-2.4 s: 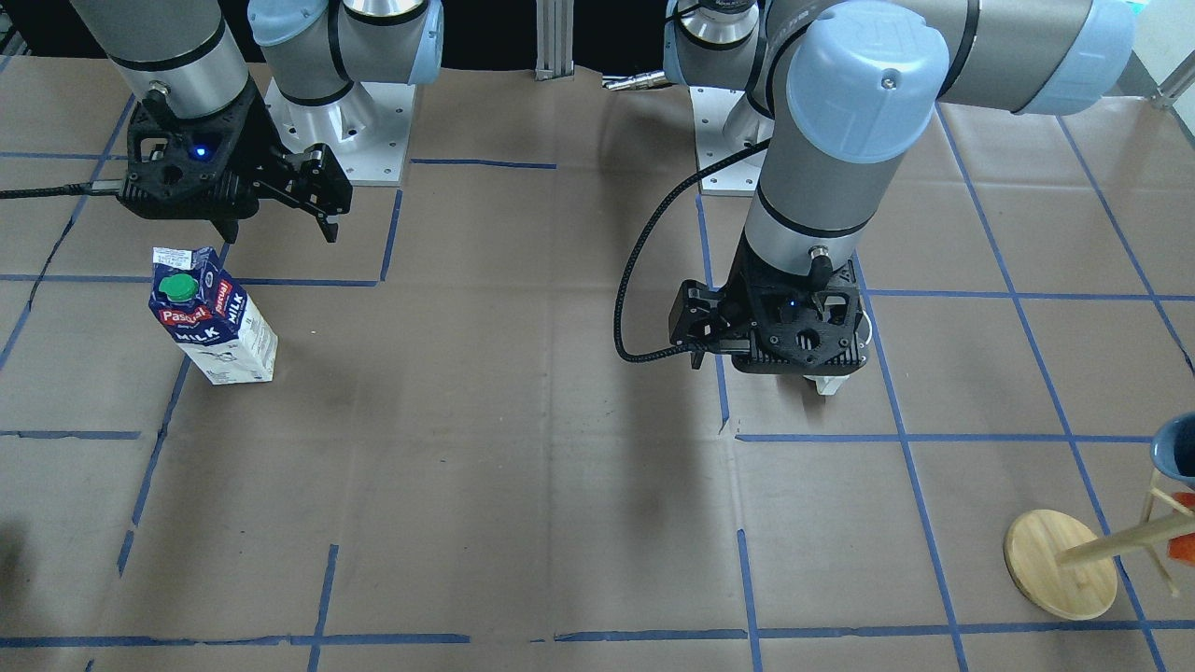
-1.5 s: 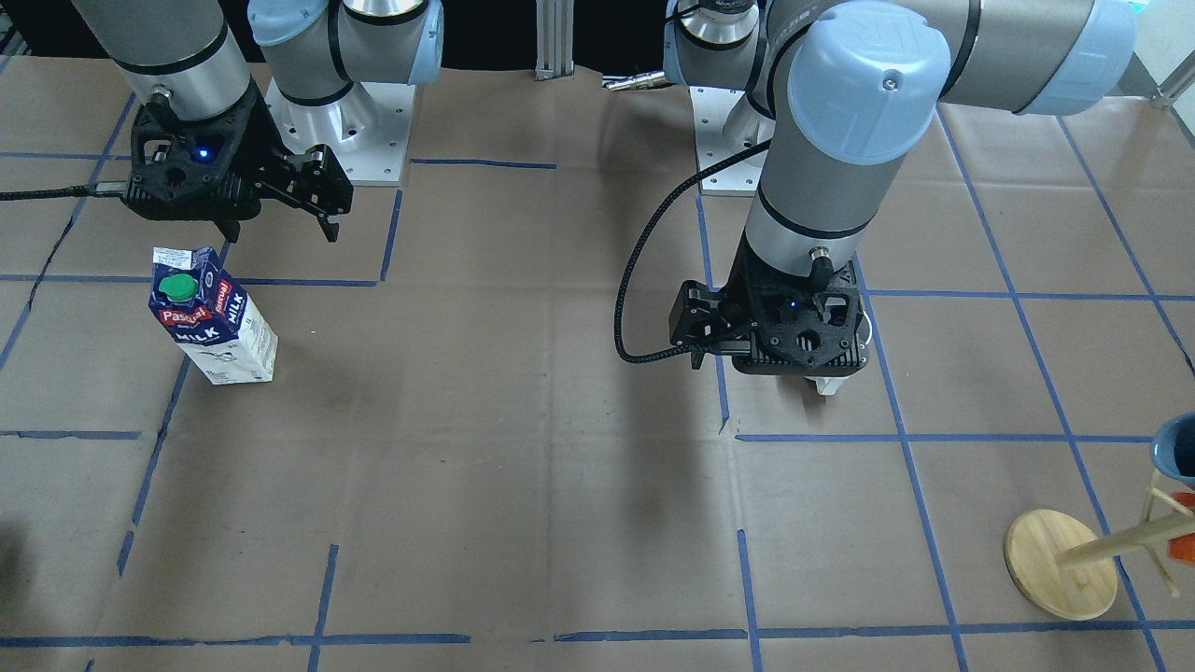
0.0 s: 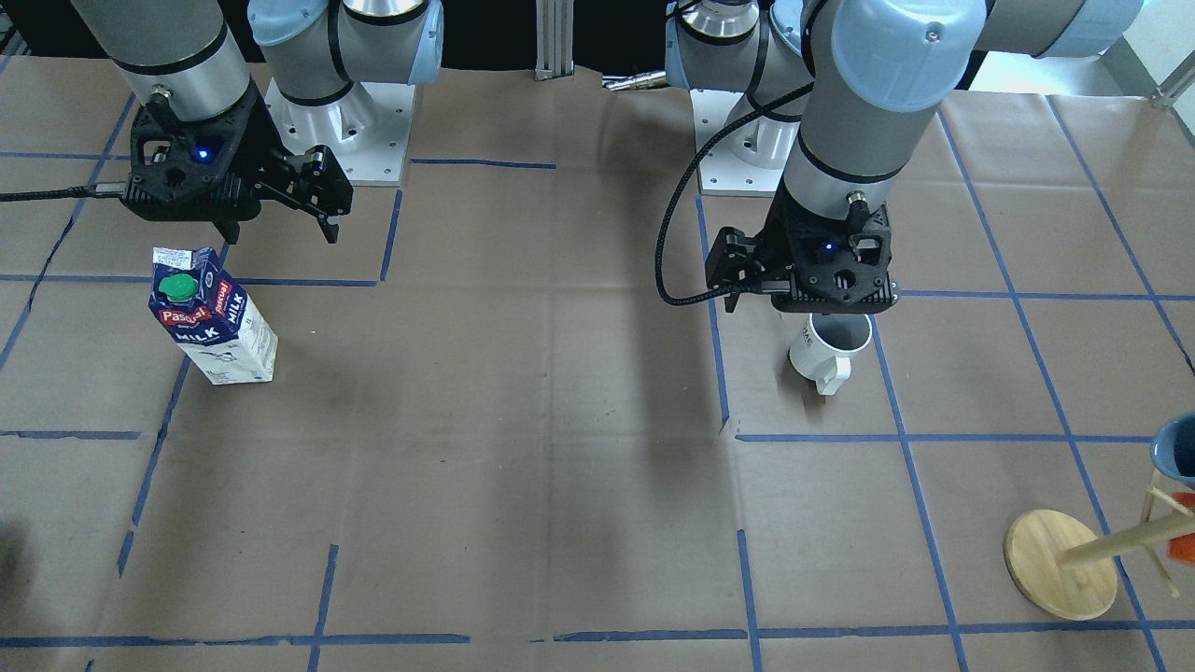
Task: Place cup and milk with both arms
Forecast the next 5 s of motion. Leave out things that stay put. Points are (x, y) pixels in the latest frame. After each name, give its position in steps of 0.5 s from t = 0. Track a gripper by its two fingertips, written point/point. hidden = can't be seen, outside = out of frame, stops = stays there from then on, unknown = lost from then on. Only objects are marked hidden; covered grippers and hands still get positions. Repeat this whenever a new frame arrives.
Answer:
white mug: (829, 347) (829, 347) (829, 347) (829, 347) (829, 347) (831, 348) (834, 348) (837, 349) (830, 361) (783, 410) (683, 500)
robot's left gripper: (819, 308)/(732, 306) (865, 285)/(781, 276) (913, 293)/(838, 287) (922, 313)/(854, 308) (906, 320)/(846, 316) (893, 323)/(840, 322) (870, 327)/(848, 327) (864, 329)/(861, 330) (882, 339)/(879, 339) (834, 393)/(831, 393) (731, 503)/(728, 502)

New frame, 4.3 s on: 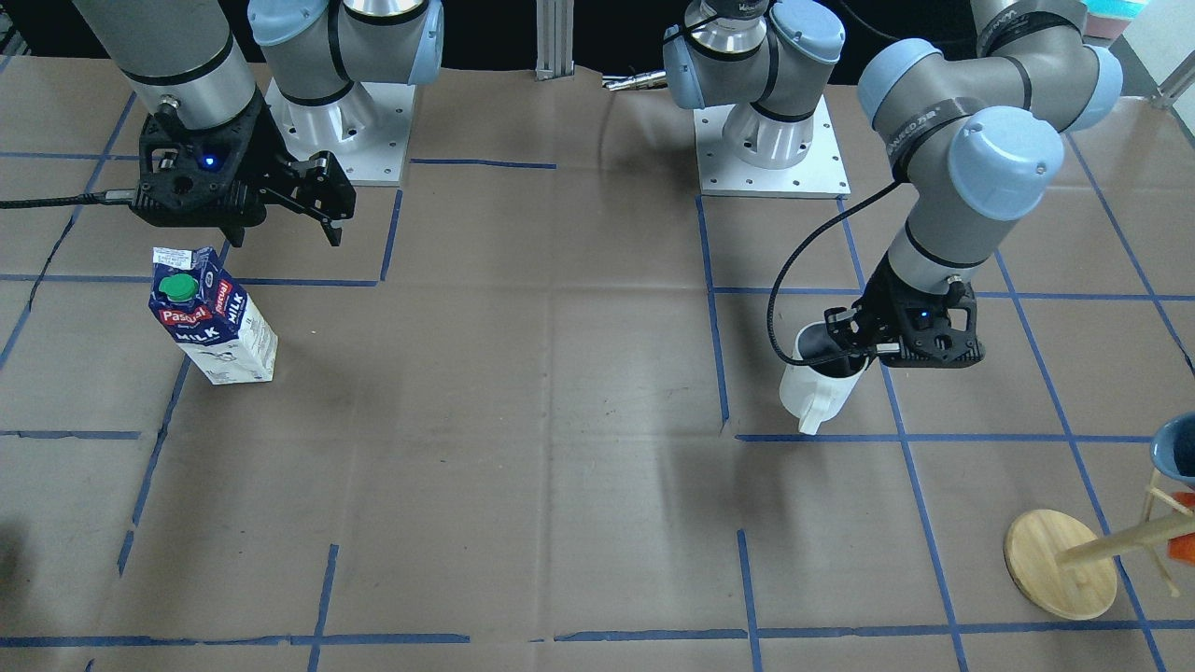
white mug: (820, 377) (719, 467) (638, 531) (595, 539) (583, 539) (587, 535) stops
robot's left gripper: (858, 365)/(855, 365) (776, 462)/(773, 462) (673, 545)/(669, 545) (625, 552)/(622, 552) (623, 525)/(620, 525) (626, 523)/(619, 523) (663, 519)/(603, 523) (742, 406)/(646, 404) (753, 278)/(664, 272) (769, 273)/(686, 271) (775, 272)/(692, 271)
robot's right gripper: (334, 240)/(244, 240) (334, 240)/(245, 240) (335, 241)/(247, 241) (335, 242)/(247, 241) (335, 242)/(247, 241) (335, 242)/(247, 241) (335, 242)/(247, 242) (336, 242)/(247, 242) (309, 249)/(218, 253) (198, 256)/(106, 263) (189, 268)/(103, 276)

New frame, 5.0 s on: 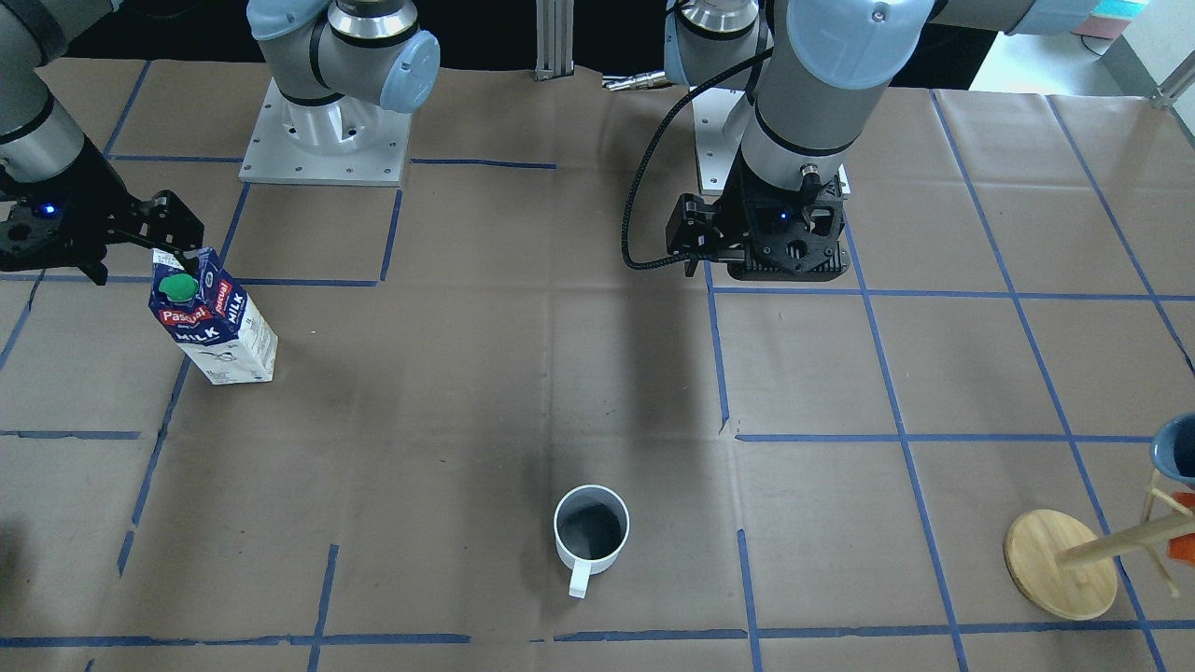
blue and white milk carton with green cap: (215, 321) (215, 321) (214, 321) (208, 323) (194, 335) (215, 369) (329, 453) (407, 483) (485, 514) (513, 525) (513, 525)
robot's left gripper: (775, 272)/(692, 271) (773, 271)/(691, 269) (776, 266)/(694, 264) (795, 261)/(710, 262) (844, 259)/(757, 268) stops
robot's right gripper: (190, 268)/(104, 276) (216, 281)/(136, 288) (221, 286)/(144, 291) (202, 293)/(165, 295) (157, 287)/(119, 288) (203, 328)/(162, 330) (330, 430)/(286, 430) (479, 518)/(438, 518) (523, 514)/(485, 514) (534, 519)/(455, 516) (504, 486)/(406, 487)

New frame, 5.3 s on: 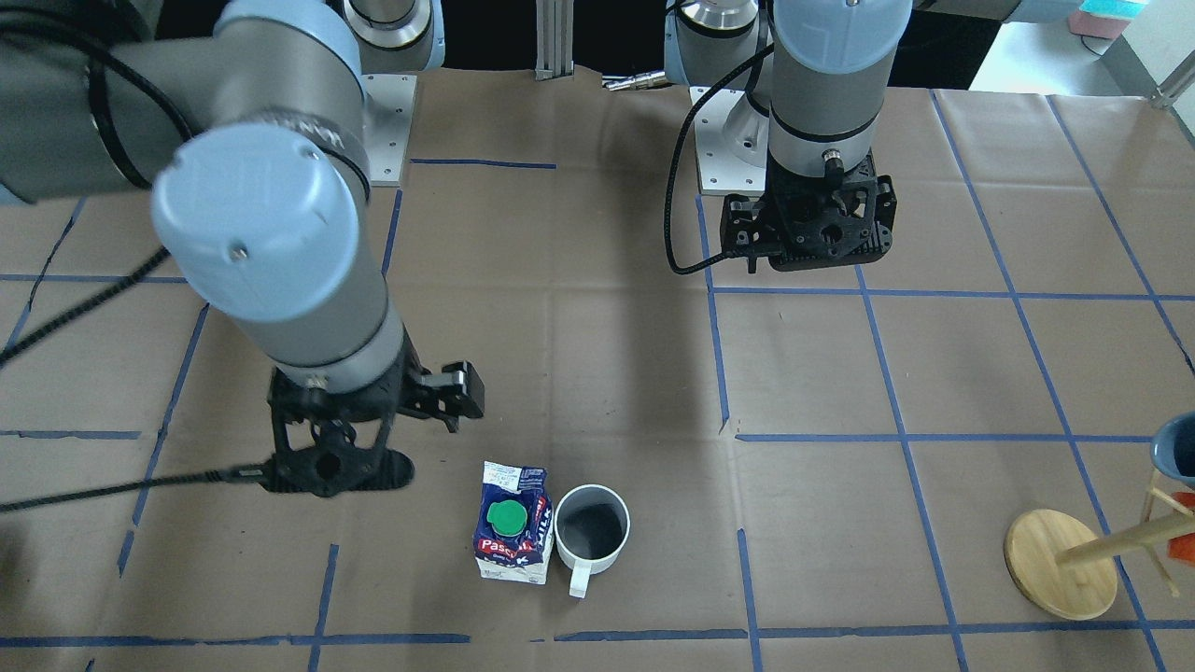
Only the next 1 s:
robot's right gripper: (441, 411)/(342, 413) (339, 255)/(246, 252) (336, 230)/(247, 224)

